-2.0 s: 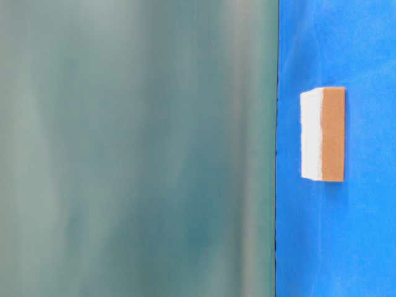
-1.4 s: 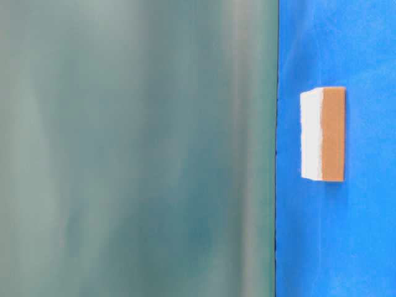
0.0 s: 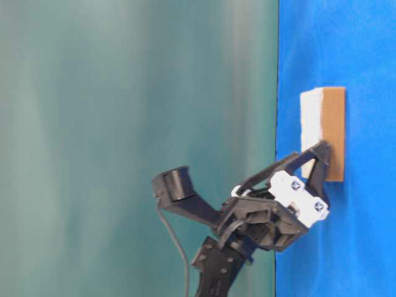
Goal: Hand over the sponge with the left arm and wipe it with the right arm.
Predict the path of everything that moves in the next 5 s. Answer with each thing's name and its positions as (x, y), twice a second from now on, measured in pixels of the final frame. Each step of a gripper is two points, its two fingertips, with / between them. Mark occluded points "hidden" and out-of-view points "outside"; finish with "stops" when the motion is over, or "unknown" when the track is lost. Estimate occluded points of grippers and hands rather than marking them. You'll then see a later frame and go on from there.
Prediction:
orange and white sponge: (323, 134) (323, 136) (304, 142) (233, 139) (243, 138) (245, 137) (245, 137) (253, 140) (258, 142) (259, 138) (259, 134)
left gripper: (327, 144)/(298, 154) (332, 149)/(315, 153) (308, 155)/(298, 157) (235, 156)/(228, 157) (245, 157)/(236, 158) (246, 157)/(238, 158) (247, 157)/(239, 158) (250, 158)/(241, 159) (249, 158)/(238, 160) (213, 202)/(203, 202) (170, 254)/(162, 254)
right gripper: outside outside outside outside outside (155, 45)/(158, 38) (200, 105)/(197, 93) (248, 133)/(240, 125) (254, 134)/(249, 129) (254, 130)/(250, 127) (255, 126)/(250, 124)

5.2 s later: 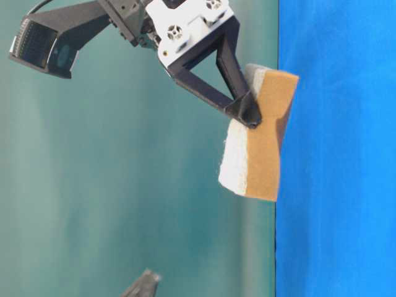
orange and white sponge: (259, 132) (304, 132) (390, 134) (362, 130) (342, 128) (393, 135) (378, 132) (364, 130) (349, 127) (379, 159) (384, 151)
left gripper: (155, 273)/(147, 272) (154, 287)/(145, 284) (158, 288)/(149, 285) (159, 289)/(150, 285) (162, 290)/(152, 286) stops
right gripper: (256, 125)/(251, 123) (302, 126)/(294, 122) (393, 129)/(381, 124) (358, 126)/(349, 121) (340, 123)/(332, 120) (395, 118)/(387, 115) (380, 120)/(371, 117) (364, 121)/(355, 118) (348, 123)/(339, 119) (382, 123)/(379, 118) (385, 122)/(380, 118)

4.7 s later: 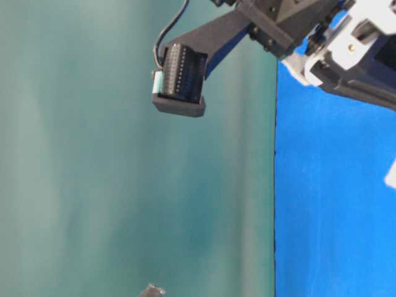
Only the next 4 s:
orange and white sponge: (392, 173) (378, 135) (374, 127) (376, 131) (379, 133) stops
right gripper: (395, 123)/(395, 118) (377, 121)/(369, 118) (371, 123)/(361, 120) (379, 128)/(356, 124) (339, 119)/(314, 117) (283, 106)/(263, 107) (225, 92)/(213, 97) (151, 18)/(145, 22) outside

